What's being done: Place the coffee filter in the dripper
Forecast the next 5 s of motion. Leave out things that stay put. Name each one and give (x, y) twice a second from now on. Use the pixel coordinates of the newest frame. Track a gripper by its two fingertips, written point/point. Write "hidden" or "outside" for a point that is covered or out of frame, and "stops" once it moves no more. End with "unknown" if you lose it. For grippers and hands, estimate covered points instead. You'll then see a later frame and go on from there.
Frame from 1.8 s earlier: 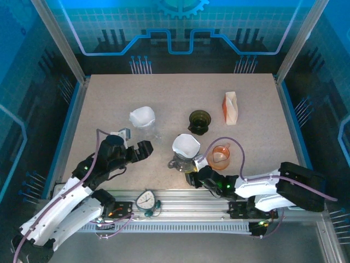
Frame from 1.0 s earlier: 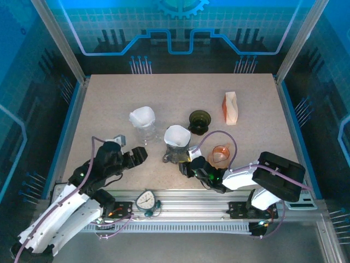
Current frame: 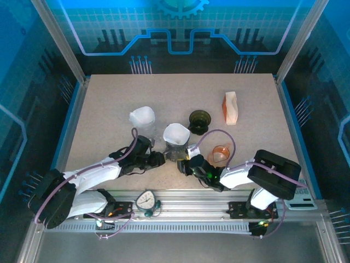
grey glass server with lined dripper: (176, 143) (173, 133) (172, 128) stops
orange glass server: (219, 157) (219, 157) (219, 157) (219, 157) (219, 157) (219, 157) (209, 161) (198, 164) (193, 164) stops
robot's left gripper: (159, 162)/(164, 161) (156, 159)/(162, 157) (146, 163)/(155, 160) (142, 165)/(157, 160) (142, 162)/(158, 156) (142, 161)/(157, 156) (140, 161)/(156, 156) stops
robot's right gripper: (179, 160)/(187, 157) (178, 150)/(186, 148) (175, 143)/(183, 141) (174, 150)/(186, 147) (215, 147)/(229, 147) (224, 153)/(234, 155) (221, 155)/(224, 156) (203, 157)/(206, 157) (197, 158)/(204, 155) (208, 126)/(219, 128) (205, 119)/(213, 121)

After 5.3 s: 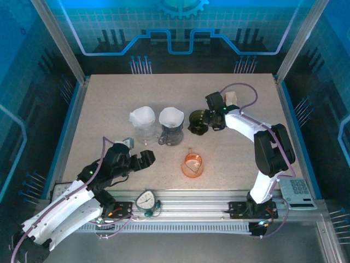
dark green dripper: (200, 122) (208, 128) (210, 136) (194, 154) stops
robot's right gripper: (208, 121)/(210, 122) (218, 127)/(219, 127) (224, 134)/(224, 134) (202, 149)/(203, 149) (203, 151)/(204, 151) (198, 150)/(210, 149) (211, 133)/(225, 134) (227, 112)/(235, 113) (227, 107)/(234, 107) (224, 106)/(229, 106) (225, 103)/(227, 104)

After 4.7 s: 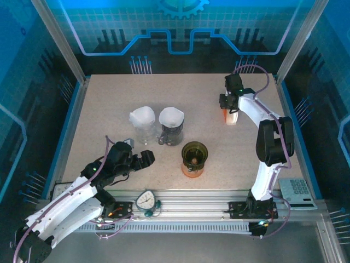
white paper coffee filter: (231, 107) (230, 107) (230, 107) (229, 112) (224, 125) (212, 141) (203, 150) (200, 153) (198, 153) (198, 152) (194, 154)
robot's left gripper: (136, 163)/(152, 157) (136, 163)/(152, 157) (136, 163)/(152, 156) (136, 162)/(152, 156) (136, 162)/(152, 156) (136, 162)/(152, 156) (136, 162)/(152, 156) (137, 162)/(152, 156) (138, 162)/(153, 156) (141, 162)/(156, 156) (163, 147)/(177, 146)
robot's right gripper: (224, 104)/(228, 104) (226, 104)/(227, 104) (229, 102)/(230, 102) (233, 107)/(233, 107) (228, 123)/(228, 123) (216, 137)/(216, 136) (204, 144)/(204, 144) (194, 147)/(195, 147) (192, 151)/(192, 151) (190, 151)/(195, 148) (198, 150)/(210, 145)

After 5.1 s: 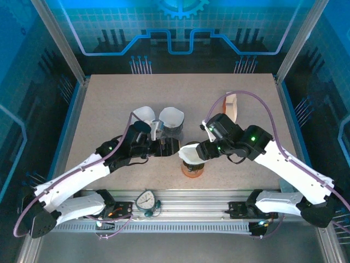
robot's left gripper: (166, 146)/(179, 146) (167, 147)/(180, 146) (166, 148)/(180, 147) (171, 148)/(183, 147) (174, 153)/(183, 152) (174, 155)/(182, 154) stops
robot's right gripper: (200, 151)/(212, 145) (199, 148)/(207, 144) (203, 143)/(203, 143) (201, 147)/(202, 146) (201, 147)/(202, 147) (199, 148)/(204, 145) (202, 147)/(205, 146) (204, 151)/(204, 150) (198, 151)/(212, 145) (196, 153)/(210, 147) (197, 156)/(210, 150)

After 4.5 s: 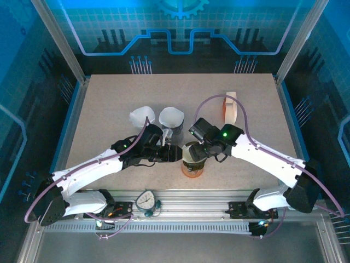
robot's left gripper: (173, 156)/(182, 155) (173, 156)/(182, 155) (171, 155)/(184, 155) (176, 151)/(186, 152) (179, 150)/(185, 151) (182, 148)/(185, 149) (181, 148)/(186, 149) (181, 147)/(186, 149) (179, 148)/(186, 149) stops

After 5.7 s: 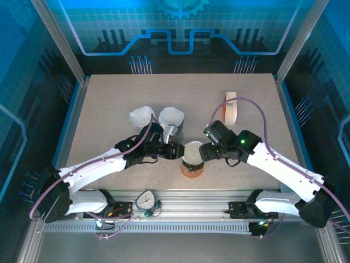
grey glass server with lined dripper: (171, 127) (171, 127) (171, 127) (171, 127) (171, 127) (171, 127) (171, 127) (171, 127) (173, 127) (180, 128) (187, 128)
clear glass server with lined dripper: (144, 125) (144, 125) (144, 125) (144, 125) (144, 125) (144, 125) (144, 125) (144, 125) (149, 126) (156, 128) (162, 129)
robot's left gripper: (180, 150)/(185, 151) (179, 150)/(185, 151) (176, 148)/(187, 150) (167, 138)/(181, 142) (129, 128)/(143, 124) (125, 134)/(130, 127) (129, 134)/(132, 128) (134, 135)/(136, 130) (138, 134)/(141, 129) (146, 133)/(149, 128) (149, 135)/(153, 130)
robot's right gripper: (205, 152)/(220, 148) (208, 145)/(224, 141) (209, 143)/(225, 139) (211, 141)/(228, 137) (215, 150)/(231, 147) stops

